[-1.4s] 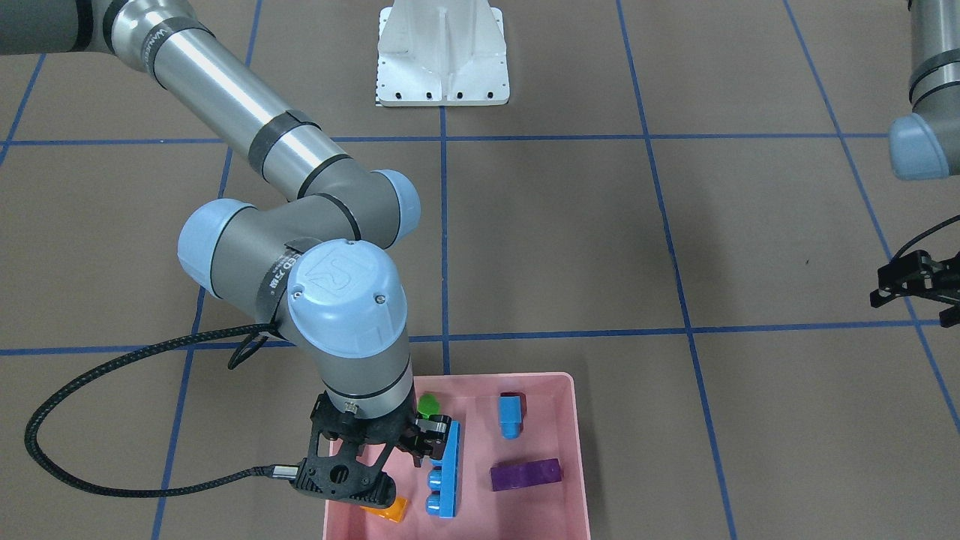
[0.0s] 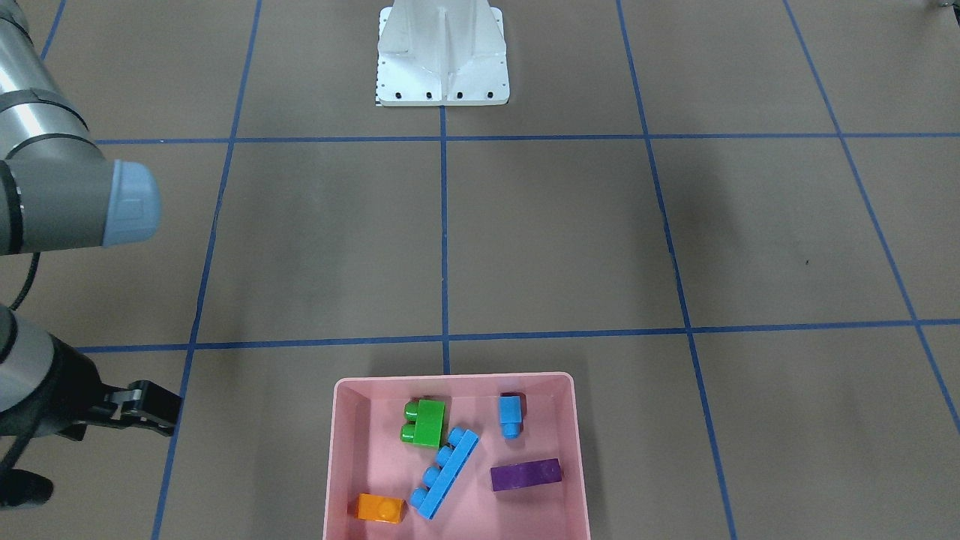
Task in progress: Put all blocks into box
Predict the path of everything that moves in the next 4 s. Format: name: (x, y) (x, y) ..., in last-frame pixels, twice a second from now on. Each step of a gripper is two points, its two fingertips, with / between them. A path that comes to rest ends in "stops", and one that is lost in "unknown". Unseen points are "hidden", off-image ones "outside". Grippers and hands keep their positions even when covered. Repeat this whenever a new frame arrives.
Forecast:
robot's right gripper: (167, 425)/(84, 430) outside outside outside outside outside outside stops

